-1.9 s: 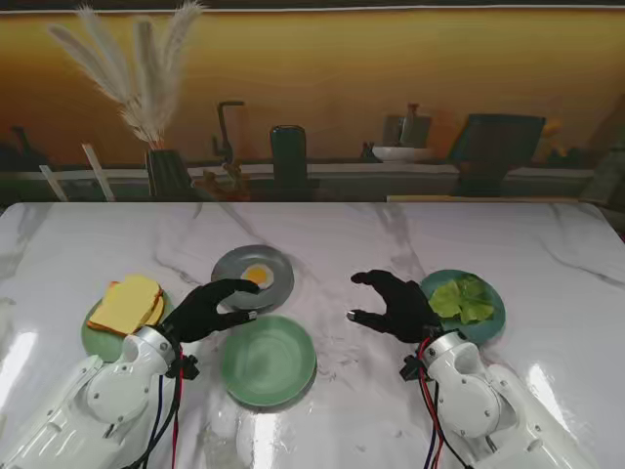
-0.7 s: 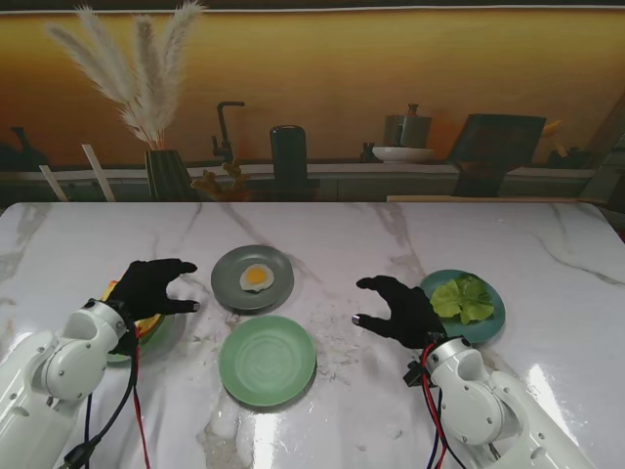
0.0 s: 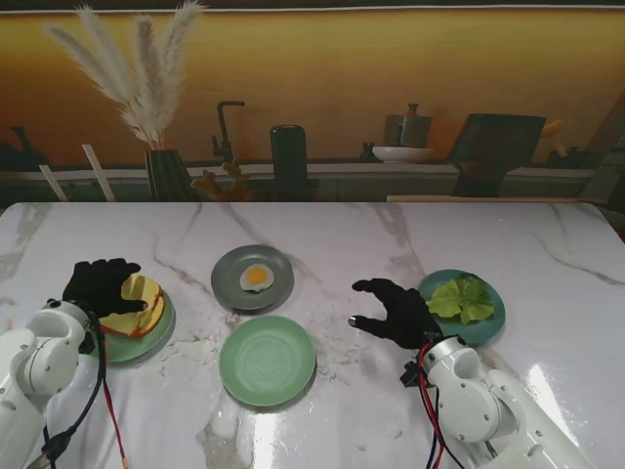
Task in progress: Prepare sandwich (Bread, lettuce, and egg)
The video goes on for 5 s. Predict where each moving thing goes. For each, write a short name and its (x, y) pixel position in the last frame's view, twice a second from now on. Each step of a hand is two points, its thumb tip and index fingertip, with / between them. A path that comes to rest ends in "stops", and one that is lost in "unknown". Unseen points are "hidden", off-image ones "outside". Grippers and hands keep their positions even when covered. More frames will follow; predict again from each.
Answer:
bread slice: (127, 305) (128, 306) (128, 306) (126, 305) (122, 301) (121, 297) (129, 293) (145, 294) (168, 305) (190, 318) (210, 333)
left hand: (146, 306)/(139, 268) (143, 297)/(133, 263) (143, 297)/(131, 269) (142, 296)/(129, 269) (133, 293)/(130, 266) (128, 289)/(134, 263) (135, 281)/(141, 257) (150, 279)/(158, 256) (175, 289)/(185, 265) (198, 300)/(210, 277) (218, 314)/(231, 291)
right hand: (350, 320)/(353, 286) (348, 321)/(352, 288) (348, 322)/(352, 289) (347, 323)/(351, 290) (347, 324)/(350, 291) (347, 324)/(350, 291) (345, 326)/(348, 292) (338, 335)/(338, 298) (318, 355)/(314, 316) (299, 369)/(293, 327) (285, 380)/(277, 335)

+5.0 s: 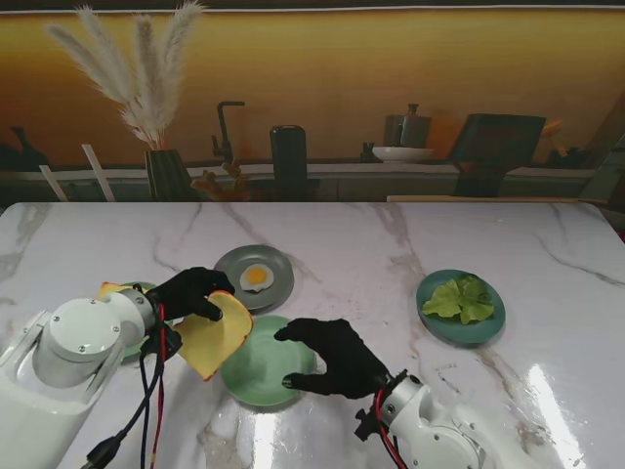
bread slice: (212, 334) (241, 348) (253, 355) (260, 355) (264, 352) stops
left hand: (220, 315)/(232, 292) (246, 328)/(260, 307) (257, 335)/(271, 315) (261, 334)/(278, 315) (269, 329)/(284, 309) (267, 325)/(280, 298) (241, 318)/(248, 277) (228, 363)/(241, 316) (218, 385)/(231, 333) (209, 396)/(221, 341) (208, 395)/(218, 341)
right hand: (284, 381)/(275, 335) (289, 377)/(281, 332) (293, 373)/(286, 326) (295, 371)/(288, 325) (296, 371)/(290, 325) (298, 370)/(292, 324) (321, 353)/(317, 308) (360, 332)/(362, 290) (397, 319)/(401, 278) (431, 308)/(435, 269) (441, 314)/(446, 276)

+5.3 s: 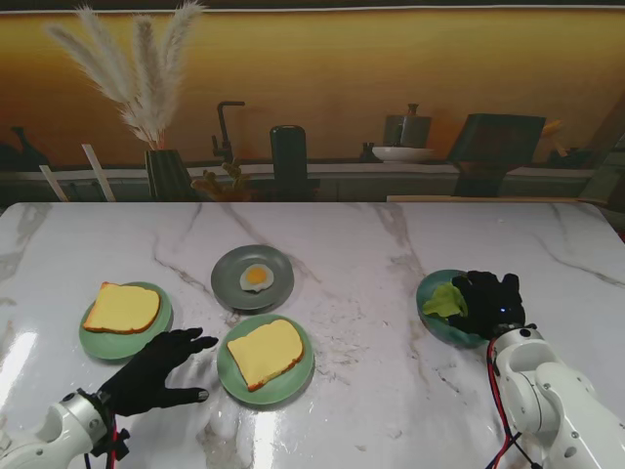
green lettuce leaf: (461, 299) (460, 298) (458, 297) (456, 298) (454, 299) (452, 301) (450, 297) (443, 291) (396, 291) (339, 294) (302, 306)
left hand: (207, 395)/(217, 341) (209, 393)/(219, 342) (210, 393)/(219, 342) (210, 393)/(219, 343) (210, 392)/(219, 344) (211, 392)/(220, 345) (210, 391)/(219, 345) (208, 389)/(217, 343) (203, 386)/(212, 339) (197, 383)/(205, 336) (191, 381)/(198, 335)
right hand: (448, 319)/(453, 281) (448, 321)/(452, 286) (449, 316)/(452, 290) (451, 313)/(452, 293) (450, 312)/(449, 295) (445, 311)/(443, 297) (445, 306)/(440, 293) (438, 296)/(431, 279) (394, 294)/(384, 276) (341, 297)/(329, 279) (306, 306)/(294, 290)

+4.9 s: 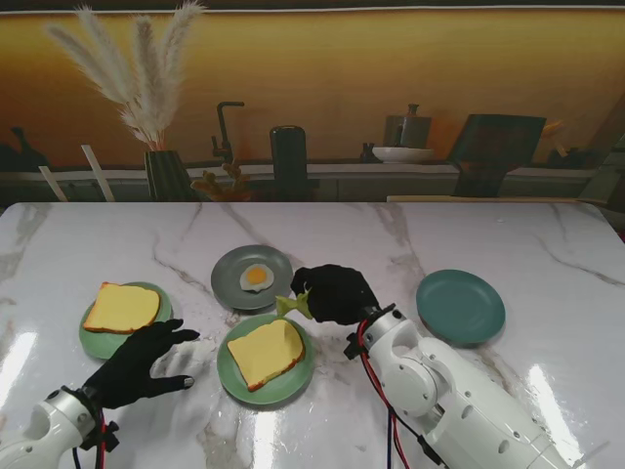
green lettuce leaf: (306, 304) (295, 308) (289, 313) (286, 323) (281, 340) (274, 353) (271, 359) stops
left hand: (192, 381)/(198, 335) (190, 382)/(196, 335) (189, 382)/(195, 335) (190, 381)/(195, 334) (190, 381)/(195, 334) (190, 380)/(195, 334) (189, 379)/(194, 334) (189, 379)/(194, 334) (195, 373)/(200, 329) (206, 362)/(212, 318) (215, 335)/(219, 294)
right hand: (310, 305)/(297, 288) (299, 308)/(286, 293) (294, 313)/(280, 298) (292, 323)/(278, 310) (290, 340)/(277, 331) (282, 354)/(269, 345) (270, 367)/(260, 350) (266, 368)/(256, 339) (289, 354)/(277, 311) (317, 362)/(307, 310) (307, 389)/(296, 334)

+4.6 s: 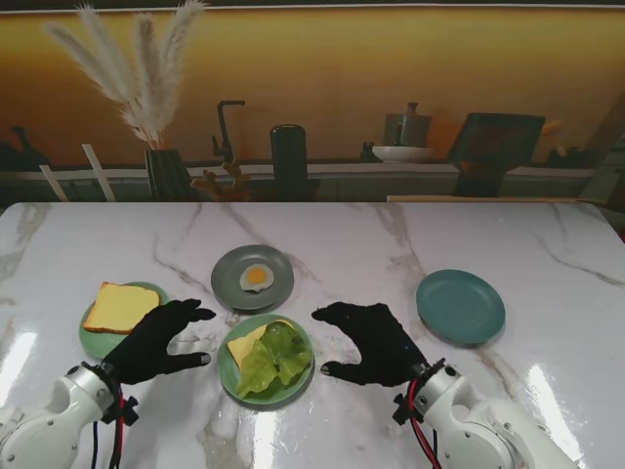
fried egg: (257, 278) (257, 278) (257, 278) (257, 278) (257, 278) (257, 278) (258, 278) (255, 284) (249, 284) (253, 293) (260, 305)
left hand: (209, 359)/(215, 315) (218, 328)/(220, 288) (231, 309)/(233, 270) (250, 303)/(256, 265) (255, 297)/(266, 263) (254, 294)/(268, 266) (252, 292)/(268, 270) (247, 293)/(264, 278) (239, 292)/(256, 277) (243, 301)/(260, 286) (250, 313)/(268, 297)
right hand: (322, 368)/(312, 315) (302, 396)/(291, 340) (296, 405)/(285, 349) (296, 406)/(286, 351) (297, 404)/(288, 349) (299, 403)/(289, 349) (301, 402)/(291, 349) (302, 400)/(293, 350) stops

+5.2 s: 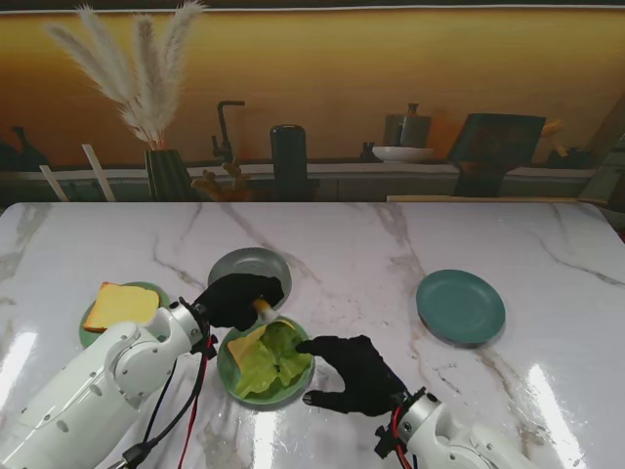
fried egg: (263, 310) (271, 330) (264, 340) (268, 341) stops
left hand: (253, 317)/(270, 301) (262, 336)/(281, 322) (253, 345)/(274, 333) (257, 346)/(279, 332) (257, 348)/(280, 329) (254, 349)/(276, 318) (231, 344)/(245, 299) (190, 329)/(196, 281) (152, 326)/(154, 281) (135, 331)/(139, 285) (133, 331)/(139, 284)

